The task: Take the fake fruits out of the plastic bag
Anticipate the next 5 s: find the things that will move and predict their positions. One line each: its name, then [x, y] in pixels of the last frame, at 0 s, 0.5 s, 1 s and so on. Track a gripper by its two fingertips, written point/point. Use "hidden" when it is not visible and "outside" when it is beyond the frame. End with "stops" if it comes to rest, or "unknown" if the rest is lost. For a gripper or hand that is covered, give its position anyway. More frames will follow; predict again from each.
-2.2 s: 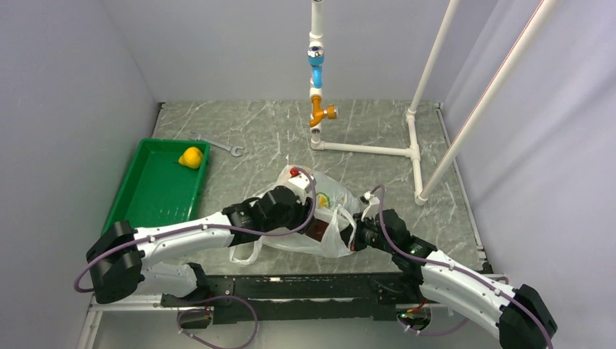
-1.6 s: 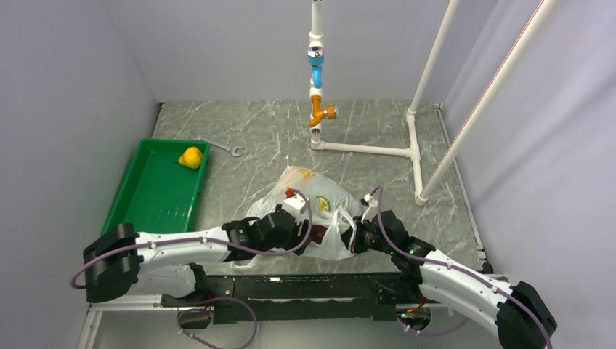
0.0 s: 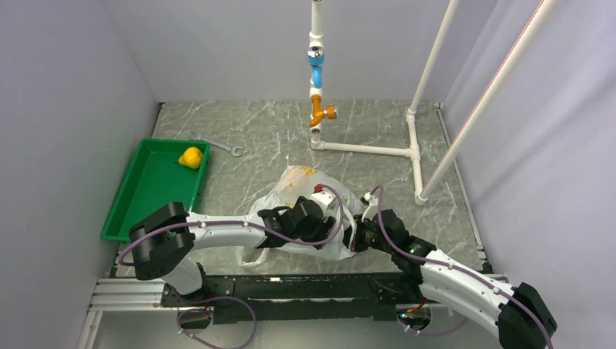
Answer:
dark red apple: hidden [303, 221] [262, 178] [186, 153] [178, 160] [184, 173] [186, 180] stops
robot's left gripper: [308, 223]/[326, 236] [296, 215]/[313, 231] [248, 179]/[271, 188] [162, 155]/[184, 143] [174, 181]/[187, 166] [182, 188]/[193, 172] [182, 187]/[195, 169] [169, 173]/[191, 158] [225, 173]/[245, 169] [286, 215]/[306, 222] [286, 221]/[303, 224]
robot's right gripper: [337, 238]/[337, 238] [337, 240]/[337, 240] [335, 236]/[335, 236] [336, 234]/[337, 234] [337, 235]/[338, 235] [338, 235]/[338, 235] [337, 234]/[338, 234] [337, 233]/[338, 233] [336, 225]/[336, 225] stops

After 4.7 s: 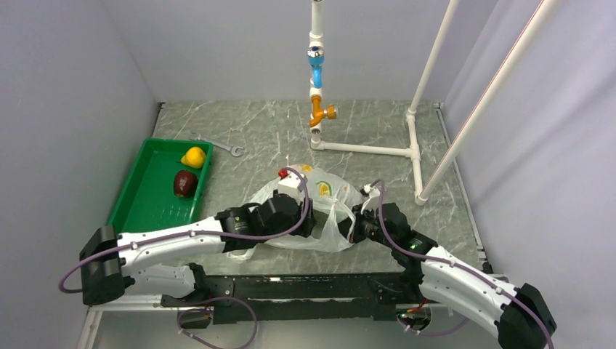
robot's left gripper: [298, 215]/[315, 220] [284, 220]/[296, 221] [290, 210]/[297, 209] [287, 202]/[298, 204] [285, 195]/[301, 204] [291, 198]/[297, 202] [297, 197]/[297, 197] [292, 205]/[299, 209] [296, 205]/[307, 210] [302, 201]/[311, 206] [301, 203]/[308, 208]

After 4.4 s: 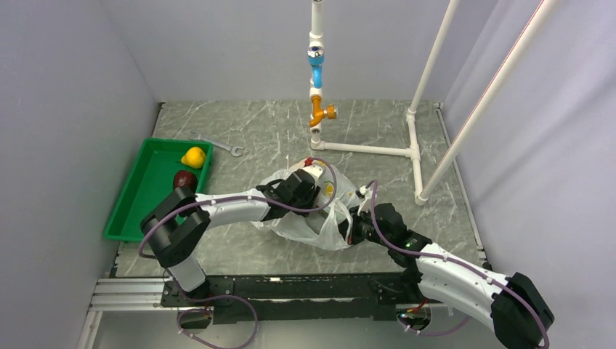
green melon with stem: hidden hidden hidden hidden [316, 211] [314, 214] [302, 193] [241, 146] [179, 146] [161, 153] [162, 157]
robot's left gripper: [301, 201]/[310, 206] [300, 203]/[309, 208] [305, 202]/[305, 202] [303, 207]/[303, 207] [299, 217]/[299, 217] [296, 205]/[296, 205] [284, 172]/[284, 172] [205, 129]/[205, 129] [136, 136]/[136, 136] [137, 146]/[137, 146] [139, 147]/[150, 139]

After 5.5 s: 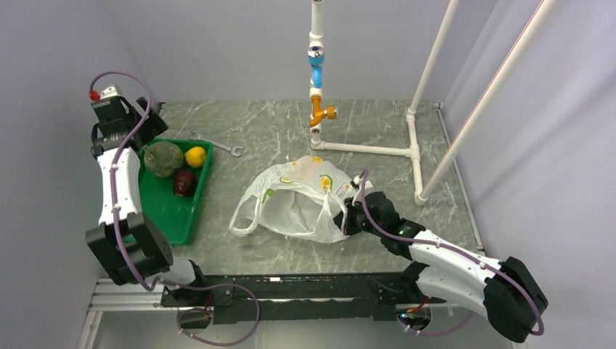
white plastic bag: [295, 200] [300, 200] [301, 205] [291, 207] [292, 215] [302, 217] [307, 213] [307, 211] [306, 210] [302, 209] [299, 208]
dark purple plum: hidden hidden hidden hidden hidden hidden hidden hidden [311, 225] [292, 205] [231, 164]
robot's left gripper: [140, 140]/[164, 124] [206, 120]/[230, 119] [283, 161]/[301, 177] [268, 204]/[284, 214] [282, 227]/[295, 235] [300, 216]/[319, 226] [299, 204]/[323, 214] [304, 209]/[317, 216] [305, 213]/[318, 221] [285, 207]/[296, 216] [221, 150]/[236, 149]
robot's right gripper: [332, 221]/[332, 221] [334, 226]/[334, 226] [335, 230]/[335, 230] [296, 239]/[296, 238] [319, 243]/[319, 243] [331, 236]/[331, 236] [331, 239]/[331, 239] [331, 239]/[331, 239] [331, 235]/[331, 235] stops

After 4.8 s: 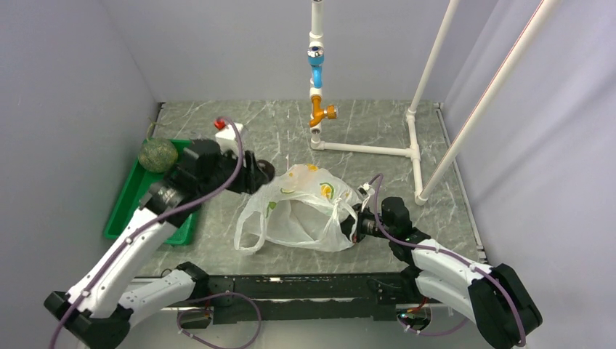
white plastic bag: [299, 208] [299, 207] [298, 207] [297, 206] [296, 205] [296, 204] [299, 204] [300, 203] [303, 199] [309, 194] [300, 202]
dark purple plum: [264, 172] [163, 149] [164, 165] [166, 182] [167, 190] hidden [167, 190] stops
robot's left gripper: [252, 173]/[267, 177] [155, 153]/[169, 145] [149, 179]/[160, 168] [158, 196]/[172, 180] [156, 189]/[175, 172] [186, 155]/[219, 154] [266, 193]/[284, 200] [290, 204]/[309, 211] [283, 185]/[308, 193] [294, 174]/[317, 182] [260, 187]/[286, 192]
robot's right gripper: [331, 230]/[331, 230] [330, 227]/[330, 227] [329, 228]/[329, 228] [328, 226]/[329, 226] [328, 227]/[328, 227] [328, 225]/[328, 225] [327, 224]/[327, 224] [325, 224]/[325, 223] [325, 222]/[325, 222] [325, 224]/[325, 224] [300, 239]/[300, 239]

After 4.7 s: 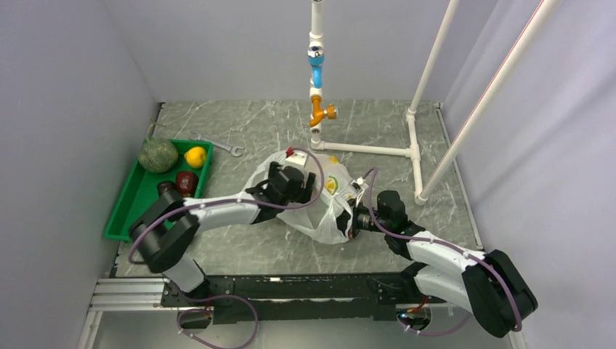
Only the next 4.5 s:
white plastic bag: [304, 195] [297, 206] [290, 218] [288, 222] [287, 223] [286, 224] [288, 221] [293, 209] [304, 197] [292, 201]
robot's left gripper: [283, 181]/[307, 188] [248, 194]/[271, 196] [268, 221]/[286, 229] [283, 232]/[297, 242] [275, 210]/[288, 218] [287, 226]/[294, 231] [274, 210]/[285, 214] [274, 185]/[293, 189] [285, 176]/[309, 183] [274, 181]/[299, 187]
robot's right gripper: [324, 228]/[324, 228] [288, 250]/[288, 250] [302, 247]/[302, 247] [305, 244]/[305, 244] [308, 243]/[308, 243] [308, 243]/[308, 243] [308, 242]/[308, 242] [309, 236]/[309, 236] [311, 234]/[311, 234] [305, 238]/[305, 238]

